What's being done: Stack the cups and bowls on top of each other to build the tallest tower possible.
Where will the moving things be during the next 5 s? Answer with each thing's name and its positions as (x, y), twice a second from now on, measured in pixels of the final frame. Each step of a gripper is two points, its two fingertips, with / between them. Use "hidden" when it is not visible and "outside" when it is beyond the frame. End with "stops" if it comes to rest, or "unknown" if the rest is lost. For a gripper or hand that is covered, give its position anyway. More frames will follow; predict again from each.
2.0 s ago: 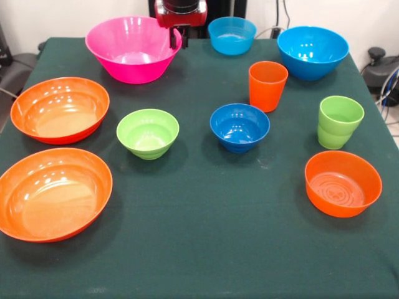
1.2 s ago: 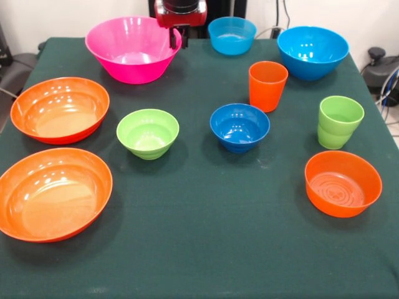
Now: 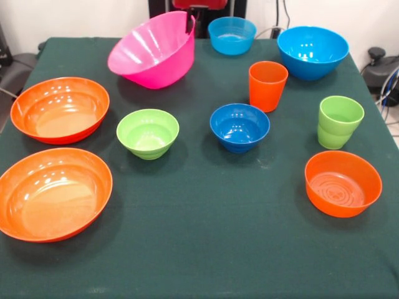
large pink bowl: (154, 52) (162, 51) (165, 50) (165, 50) (166, 52) (168, 54) (171, 57) (170, 57) (162, 57) (158, 57) (157, 58)
robot gripper: (188, 33)/(198, 33) (196, 29)/(206, 29) (199, 27)/(209, 27) (200, 28)/(209, 27) (200, 29)/(210, 28) (198, 29)/(212, 29) (190, 29)/(218, 30) (189, 29)/(216, 30) (192, 30)/(207, 30) (194, 30)/(202, 30) (196, 34)/(203, 34)

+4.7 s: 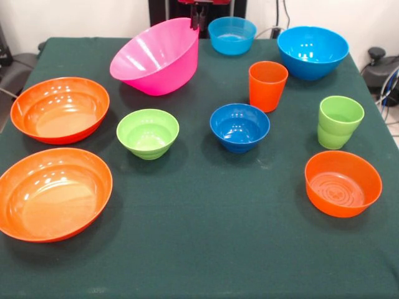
large pink bowl: (158, 57) (157, 59) (164, 64) (167, 65) (168, 65) (173, 64) (180, 62) stops
robot gripper: (194, 30)/(201, 30) (197, 36)/(205, 36) (194, 44)/(214, 45) (195, 48)/(209, 48) (199, 50)/(207, 50) (198, 51)/(213, 51) (194, 51)/(219, 51) (193, 50)/(219, 50) (198, 42)/(225, 43) (218, 39)/(245, 40) (223, 40)/(249, 40)

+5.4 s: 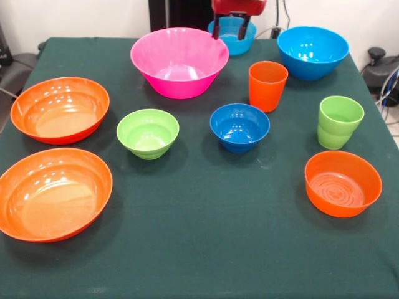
large pink bowl: (180, 62) (180, 62) (180, 62) (180, 62) (180, 62) (182, 58) (170, 56) (163, 55) (161, 55) stops
robot gripper: (215, 39)/(241, 39) (208, 38)/(233, 40) (207, 44)/(232, 45) (208, 49)/(232, 50) (205, 53)/(230, 54) (202, 57)/(226, 57) (198, 58)/(214, 58) (196, 58)/(207, 59) (195, 58)/(206, 59) (195, 58)/(206, 59) (193, 53)/(204, 56)

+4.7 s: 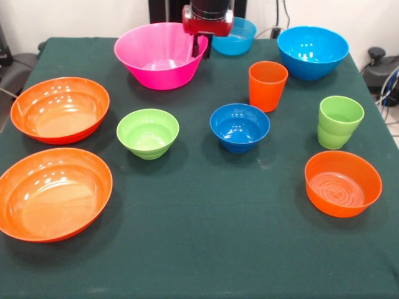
large pink bowl: (161, 55) (158, 53) (161, 40) (168, 38) (175, 42) (180, 42) (191, 45) (203, 45) (216, 49) (220, 53) (216, 55)
robot gripper: (195, 57)/(206, 59) (193, 50)/(203, 54) (196, 30)/(206, 32) (203, 26)/(214, 28) (210, 31)/(221, 32) (215, 31)/(226, 32) (225, 34)/(236, 34) (238, 34)/(249, 35) (253, 38)/(265, 38) (258, 41)/(270, 41) (253, 44)/(265, 44)

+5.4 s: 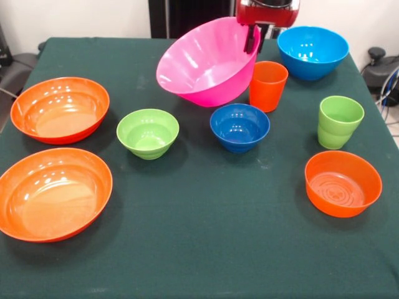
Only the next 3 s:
large pink bowl: (210, 62) (206, 71) (200, 81) (201, 83) (203, 81) (207, 61) (216, 38)
small dark blue bowl: (239, 128) (240, 128) (242, 131) (243, 133) (247, 136) stops
orange cup: (267, 86) (266, 86) (264, 87) (266, 86) (279, 82) (274, 83) (275, 84)
robot gripper: (247, 52)/(259, 53) (243, 64)/(253, 67) (237, 78)/(247, 81) (239, 81)/(249, 84) (241, 75)/(252, 78) (248, 54)/(260, 55) (260, 26)/(272, 27)

